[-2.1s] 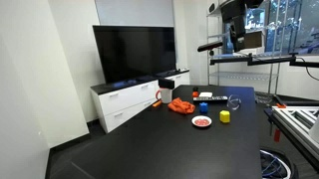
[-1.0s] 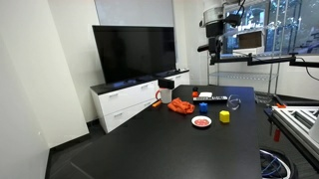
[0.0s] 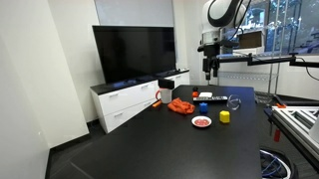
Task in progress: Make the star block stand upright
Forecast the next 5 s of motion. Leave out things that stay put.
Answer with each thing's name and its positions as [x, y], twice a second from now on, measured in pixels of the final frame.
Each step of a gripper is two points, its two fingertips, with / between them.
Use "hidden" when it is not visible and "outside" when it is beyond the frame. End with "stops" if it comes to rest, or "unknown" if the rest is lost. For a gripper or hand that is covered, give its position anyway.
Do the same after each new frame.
gripper: [215, 77]/[209, 80] [223, 84]/[219, 88] [218, 86]/[215, 91] [220, 90]/[218, 96] [216, 90]/[212, 96] [210, 95]/[205, 101] [210, 100]/[205, 106] [210, 101]/[205, 107] [209, 104]/[208, 106] [209, 105]/[208, 105] [206, 86]/[202, 89]

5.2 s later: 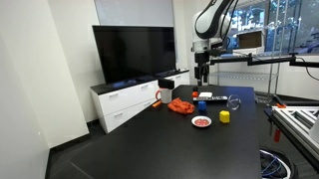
blue star block: [202, 106] [202, 106] [202, 106] [202, 106] [202, 106] [200, 99] [195, 94] [197, 97] [202, 101] [204, 104] [203, 104]
gripper: [206, 83]/[201, 86] [209, 94]/[203, 99] [207, 97]/[202, 103] [205, 101]/[200, 107] [203, 105]/[201, 109] [201, 97]/[199, 101] [195, 95]/[193, 99] [199, 96]/[196, 101] [205, 101]/[201, 106] stops

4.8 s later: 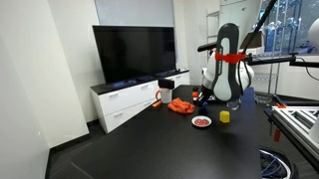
gripper: [203, 102]/[199, 106] [204, 101]/[198, 106] [208, 100]/[199, 108] [205, 96]/[196, 102] [204, 93]/[193, 98] [207, 94]/[197, 100] [206, 95]/[196, 101] [205, 97]/[195, 103] [200, 101]/[195, 104] [198, 98]/[193, 101] [202, 100]/[198, 104]

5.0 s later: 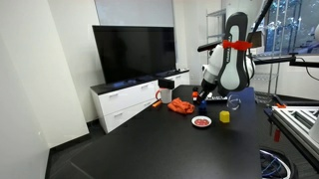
blue star block: [202, 104] [200, 106] [197, 98] [196, 95] [196, 96] [196, 97] [198, 100] [200, 105] [197, 92] [193, 84] [191, 87]
gripper: [202, 100]/[198, 104] [199, 102]/[196, 106] [197, 96]/[195, 100] [194, 90]/[191, 94] [195, 92]/[193, 97] [196, 93]/[194, 98] [195, 98]/[193, 103] [198, 102]/[198, 107] [195, 86]/[195, 91] [191, 81]/[191, 86] [189, 84]/[190, 90]

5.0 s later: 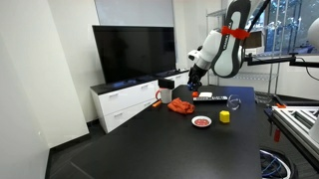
blue star block: [191, 87] [190, 88] [191, 90] [191, 92] [191, 94] [185, 97] [189, 99] [196, 98] [201, 98] [204, 100] [205, 100]
gripper: [189, 84]/[190, 90] [187, 85]/[189, 90] [191, 89]/[194, 94] [189, 91]/[192, 97] [188, 92]/[190, 97] [183, 93]/[185, 100] [185, 95]/[188, 102] [193, 94]/[196, 101] [198, 96]/[201, 103] [201, 98]/[204, 105] [201, 98]/[204, 104]

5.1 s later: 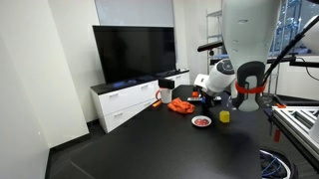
gripper: [201, 98]/[204, 104] [201, 98]/[204, 104] [202, 98]/[206, 105] [202, 97]/[207, 106] [202, 97]/[207, 107] [199, 89]/[204, 102] [199, 81]/[202, 93] [197, 79]/[198, 89] [195, 81]/[195, 89] [195, 81]/[194, 89] [204, 92]/[202, 99]

